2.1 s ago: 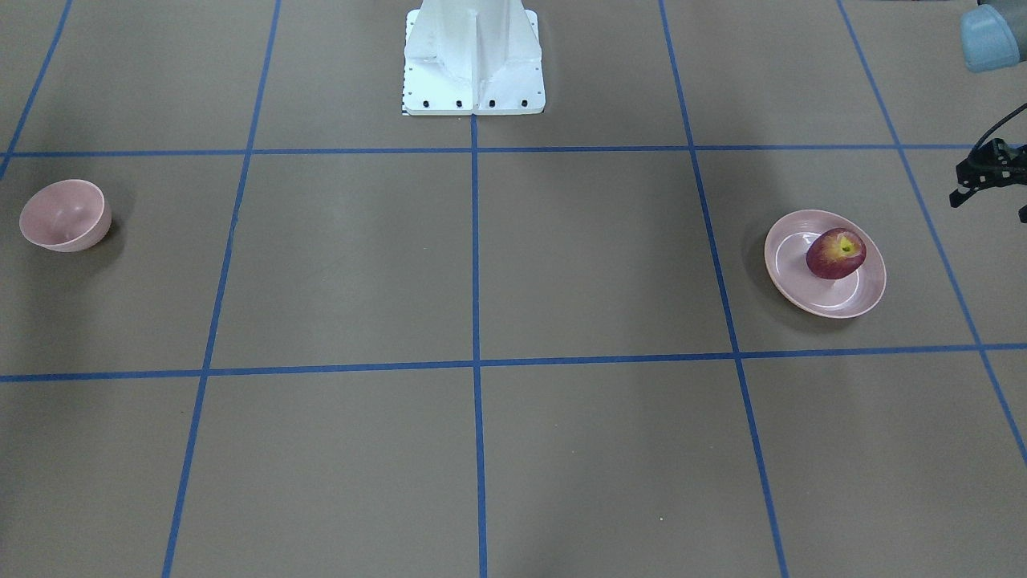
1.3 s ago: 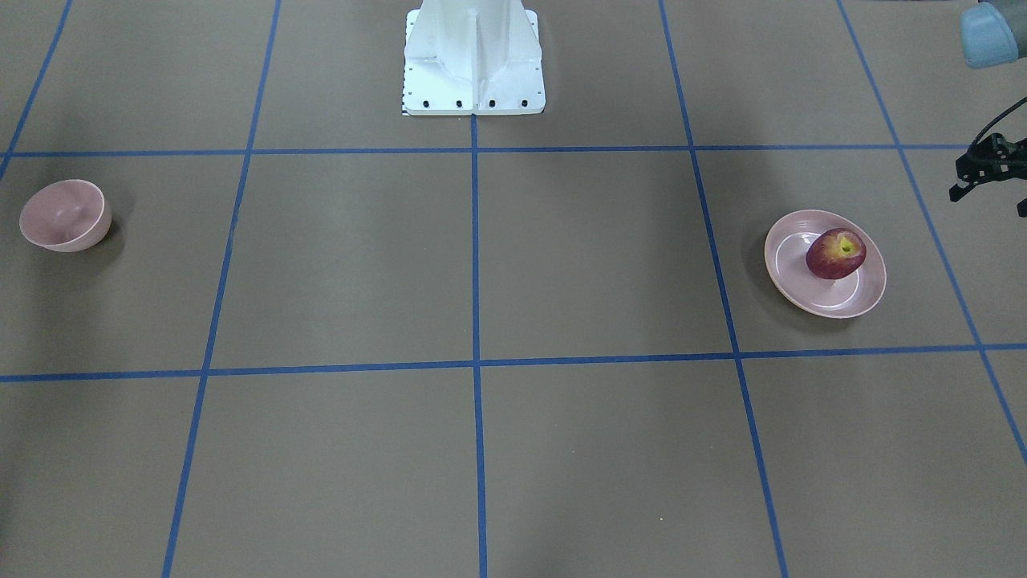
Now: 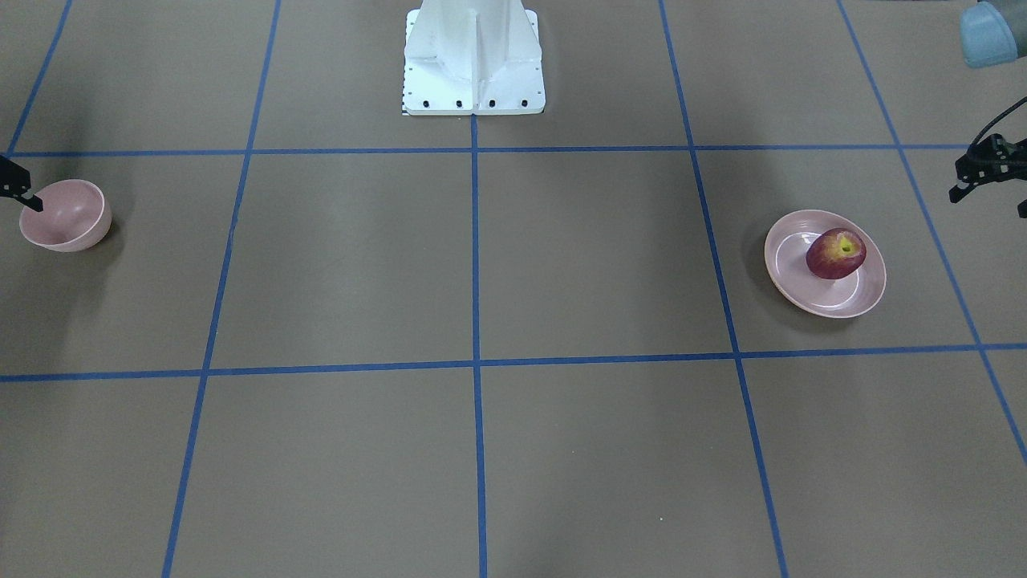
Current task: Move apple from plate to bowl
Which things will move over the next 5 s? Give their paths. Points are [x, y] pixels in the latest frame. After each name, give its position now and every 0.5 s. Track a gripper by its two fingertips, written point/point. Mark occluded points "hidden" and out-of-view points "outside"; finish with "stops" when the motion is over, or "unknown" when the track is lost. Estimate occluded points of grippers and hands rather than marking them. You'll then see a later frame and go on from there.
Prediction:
small pink bowl: [66, 215] [71, 212] [76, 209] [138, 228] [271, 275] [398, 313] [469, 317] stops
robot's left gripper: [1018, 213]/[954, 199] [1018, 214]/[954, 200] [1018, 214]/[954, 201] [1018, 214]/[954, 201] [1016, 216]/[953, 203] [1012, 221]/[949, 207] [1007, 223]/[944, 208] [943, 238]/[883, 225] [891, 254]/[834, 245] [883, 259]/[827, 251] [867, 257]/[814, 250]
robot's right gripper: [45, 213]/outside [64, 223]/[12, 243] [66, 224]/[38, 236] [55, 228]/[53, 229] [179, 276]/[176, 277] [374, 327]/[371, 327] [439, 322]/[437, 323] [452, 328]/[434, 330] [427, 302]/[368, 311] [392, 286]/[332, 295] [370, 282]/[310, 291]

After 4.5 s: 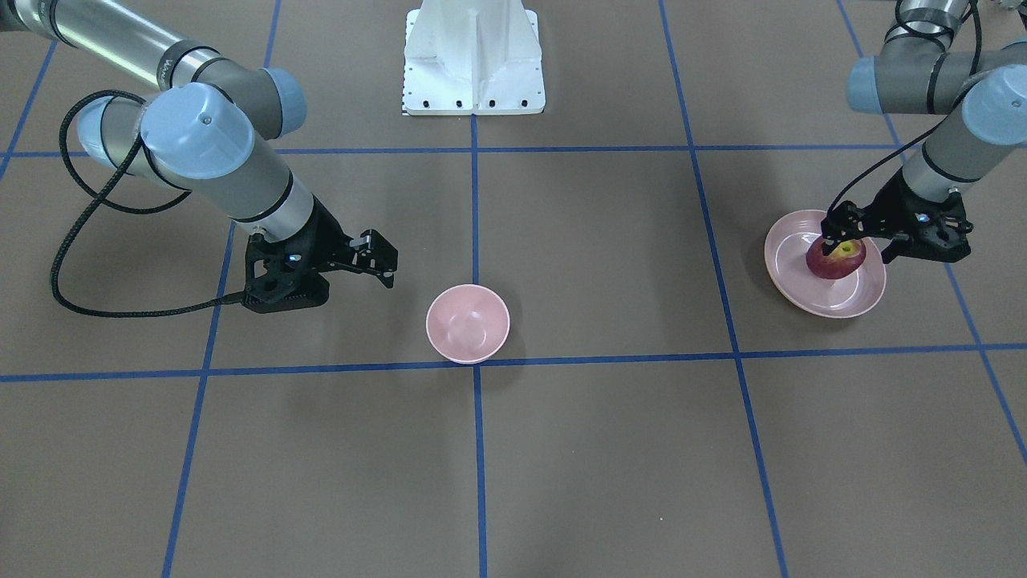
red apple: [836, 254] [834, 255] [831, 256] [817, 261] [757, 272] [629, 285] [500, 297] [465, 302] [461, 307] [461, 316] [462, 324]
robot's left gripper: [881, 259]/[826, 251] [866, 257]/[813, 249] [854, 257]/[803, 250] [842, 261]/[799, 254] [787, 275]/[744, 270] [632, 267]/[586, 266] [519, 283]/[469, 287] [485, 295]/[435, 302] [486, 297]/[437, 304] [486, 308]/[437, 315] [488, 318]/[440, 324]
robot's right gripper: [392, 286]/[332, 295] [367, 281]/[307, 290] [298, 274]/[239, 281] [140, 258]/[78, 273] [21, 231]/outside outside outside stops

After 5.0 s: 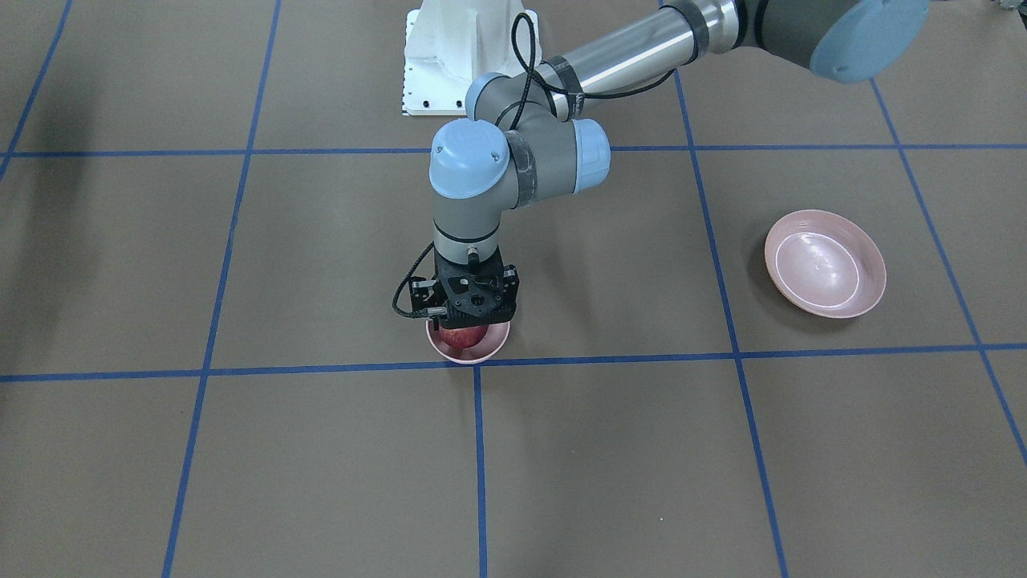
robot's left gripper: [488, 318]/[439, 324] [489, 321]/[440, 327] [499, 310]/[440, 315] [623, 266]/[564, 263] [836, 252]/[775, 240] [1010, 242]/[948, 223] outside/[996, 223] outside/[1011, 224] stops

